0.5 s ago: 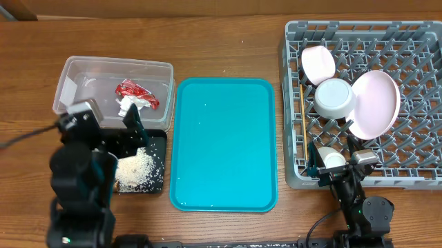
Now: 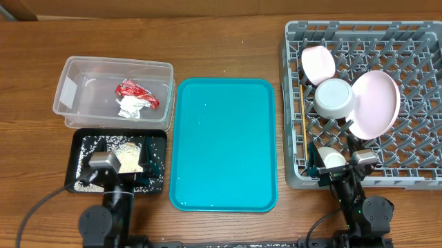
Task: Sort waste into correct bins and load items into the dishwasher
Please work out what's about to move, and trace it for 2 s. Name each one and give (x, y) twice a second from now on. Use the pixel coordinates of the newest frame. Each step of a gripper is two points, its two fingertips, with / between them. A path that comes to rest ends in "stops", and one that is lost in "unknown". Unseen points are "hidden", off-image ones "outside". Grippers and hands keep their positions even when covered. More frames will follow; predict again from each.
robot's left gripper: (107, 140)/(146, 137) (120, 146)/(155, 144) stops

